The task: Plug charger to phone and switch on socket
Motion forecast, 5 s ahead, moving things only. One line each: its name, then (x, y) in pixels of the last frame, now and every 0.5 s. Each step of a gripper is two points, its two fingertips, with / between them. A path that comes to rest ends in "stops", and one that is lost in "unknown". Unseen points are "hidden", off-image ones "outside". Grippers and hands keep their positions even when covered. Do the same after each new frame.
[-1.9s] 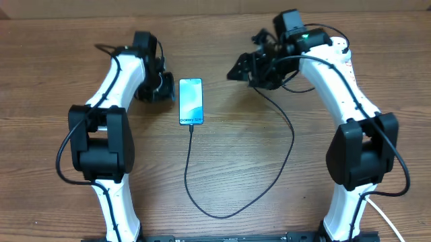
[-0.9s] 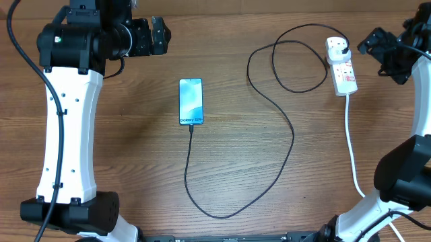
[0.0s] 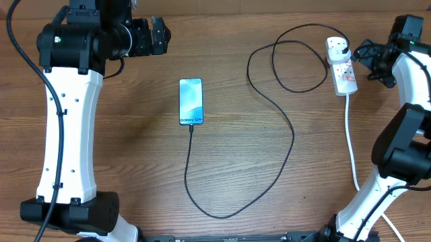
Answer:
robot's right gripper: (358, 56)/(383, 74) (354, 61)/(379, 79) (352, 62)/(376, 80) (352, 62)/(376, 80) (352, 62)/(376, 80) (351, 63)/(375, 80) (350, 64)/(372, 82) (349, 65)/(372, 82) (348, 65)/(371, 83) (344, 67)/(366, 85) (361, 68)/(382, 88)

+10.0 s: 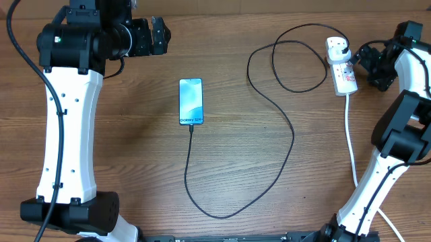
robot's right gripper: (351, 62)/(372, 81) (350, 63)/(371, 82) (349, 64)/(370, 82) (356, 64)/(379, 84) (362, 31)/(392, 52) (370, 75)/(409, 94) (366, 78)/(406, 94) (330, 55)/(376, 48) (314, 104)/(355, 93) (301, 133)/(338, 122) (295, 140)/(329, 132)

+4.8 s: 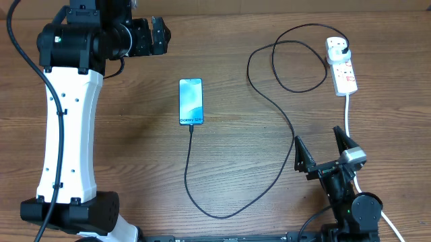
robot's left gripper: (127, 41)/(165, 36) (127, 41)/(165, 36) (127, 41)/(165, 36) (114, 42)/(154, 38) (83, 87)/(128, 80) (107, 111)/(149, 119) (118, 131)/(157, 140) (124, 137)/(160, 147) stops

